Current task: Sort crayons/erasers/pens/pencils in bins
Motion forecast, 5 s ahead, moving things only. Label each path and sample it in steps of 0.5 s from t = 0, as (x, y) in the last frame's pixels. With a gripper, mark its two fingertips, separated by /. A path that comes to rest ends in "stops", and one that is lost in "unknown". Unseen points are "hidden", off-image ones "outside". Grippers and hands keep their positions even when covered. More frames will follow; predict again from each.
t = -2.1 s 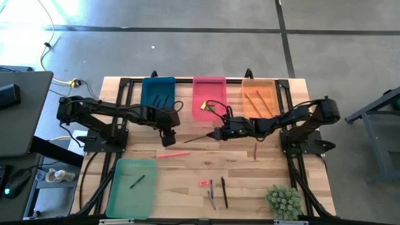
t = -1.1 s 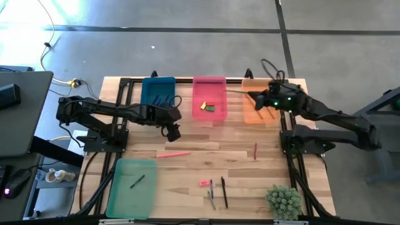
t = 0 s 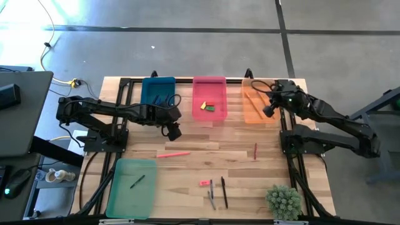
green pencil: (265, 92) (263, 93) (262, 99) (260, 105) stops
robot's left gripper: (177, 119)/(179, 124) (177, 119)/(179, 124) (177, 119)/(179, 125) (176, 124)/(178, 130) (171, 127)/(172, 132) (171, 129)/(172, 135) (171, 129)/(172, 134) (172, 129)/(173, 134) (173, 128)/(175, 134) (177, 127)/(178, 133) (177, 128)/(178, 134)
robot's right gripper: (266, 93)/(266, 93) (261, 93)/(262, 93) (261, 94)/(261, 94) (255, 98)/(261, 97) (248, 105)/(252, 105) (244, 127)/(248, 127) (246, 148)/(251, 148) (252, 154)/(257, 153) (253, 154)/(258, 154) (257, 154)/(260, 154) (259, 155)/(259, 155)

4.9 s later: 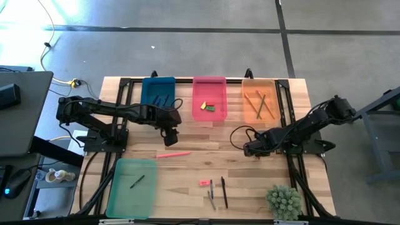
red crayon: hidden hidden hidden (229, 143) (217, 138) (210, 130) (208, 129) (208, 128) (208, 128) (208, 128) (204, 131)
robot's left gripper: (177, 127)/(178, 133) (177, 129)/(178, 135) (175, 129)/(177, 137) (183, 138)/(183, 145) (197, 138)/(196, 146) (204, 131)/(203, 139) (207, 125)/(205, 132) (207, 123)/(206, 128) (207, 123)/(207, 124) (207, 122)/(207, 123) (204, 126)/(204, 127)
robot's right gripper: (260, 155)/(260, 155) (257, 155)/(257, 155) (246, 153)/(246, 153) (230, 148)/(230, 148) (218, 141)/(218, 141) (210, 133)/(210, 133) (209, 134)/(209, 133) (208, 131)/(209, 131) (208, 130)/(208, 130) (208, 130)/(208, 129) (208, 130)/(211, 124)

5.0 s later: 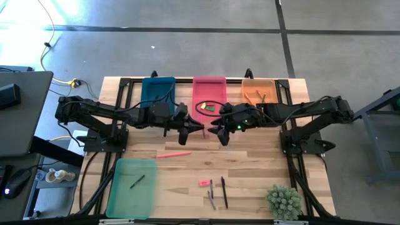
red crayon: (204, 131) (182, 137) (157, 159) (138, 178) (143, 184) (146, 188) stops
robot's left gripper: (204, 126)/(204, 127) (185, 132)/(185, 132) (160, 152)/(161, 153) (142, 167)/(142, 168) (138, 176)/(140, 177) (139, 174)/(143, 178) (156, 153)/(159, 157) (172, 135)/(174, 140) (178, 124)/(180, 131) (183, 133)/(185, 140) (186, 144)/(188, 150)
robot's right gripper: (208, 130)/(211, 124) (213, 129)/(216, 122) (214, 125)/(217, 119) (214, 125)/(217, 118) (216, 126)/(219, 119) (217, 126)/(220, 120) (217, 125)/(220, 119) (219, 125)/(223, 119) (227, 124)/(231, 119) (230, 123)/(235, 118) (230, 123)/(235, 117)

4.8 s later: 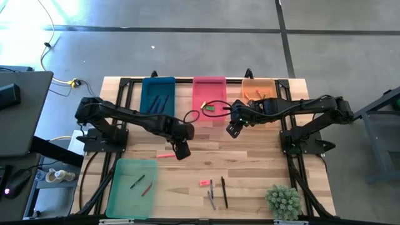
pink pen: (173, 154) (173, 154) (173, 154) (173, 154) (173, 154) (173, 155) (173, 155) (174, 156) (178, 158) (183, 160) (187, 164)
robot's left gripper: (184, 140)/(186, 147) (186, 147)/(189, 153) (187, 148)/(189, 154) (188, 150)/(190, 156) (187, 148)/(188, 153) (187, 153)/(187, 154) (188, 155)/(188, 156) (189, 156)/(189, 156) (193, 155)/(193, 155) (196, 157)/(196, 157) (201, 157)/(201, 157)
robot's right gripper: (230, 123)/(235, 117) (229, 122)/(234, 117) (229, 120)/(235, 115) (229, 120)/(235, 115) (230, 120)/(235, 115) (233, 118)/(239, 114) (242, 119)/(247, 113) (244, 132)/(248, 125) (237, 148)/(240, 142) (238, 157)/(242, 152) (241, 160)/(245, 155)

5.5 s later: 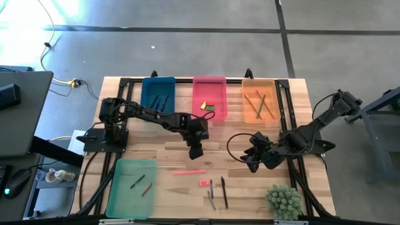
robot's left gripper: (202, 153)/(202, 153) (199, 151)/(200, 155) (181, 141)/(182, 146) (164, 131)/(165, 136) (160, 132)/(161, 137) (154, 135)/(155, 140) (154, 133)/(155, 138) stops
robot's right gripper: (240, 158)/(244, 153) (240, 158)/(244, 152) (235, 159)/(237, 153) (229, 159)/(234, 154) (221, 171)/(228, 168) (223, 181)/(230, 178) (219, 184)/(227, 182) (220, 185)/(227, 183) (225, 182)/(227, 182) (228, 183)/(229, 183) (226, 187)/(227, 186)

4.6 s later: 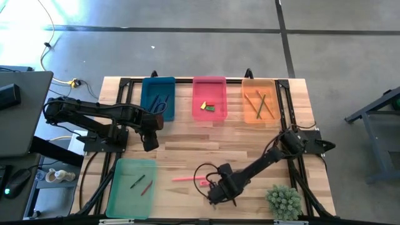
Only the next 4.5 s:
black pen: (230, 192) (229, 195) hidden (215, 171) (208, 153) (198, 136) (191, 128) (189, 121) hidden hidden
robot's left gripper: (154, 133)/(155, 138) (154, 132)/(155, 139) (165, 142)/(165, 149) (180, 149)/(178, 157) (186, 150)/(184, 158) (193, 137)/(191, 145) (195, 128)/(194, 135) (196, 122)/(195, 125) (195, 123)/(195, 124) (191, 117)/(191, 118)
robot's right gripper: (228, 184)/(230, 183) (225, 187)/(226, 186) (220, 175)/(222, 175) (212, 162)/(214, 161) (205, 144)/(207, 143) (195, 129)/(197, 128) (188, 120)/(190, 119) (187, 114)/(189, 113) (187, 113)/(188, 112) (186, 106)/(194, 101)

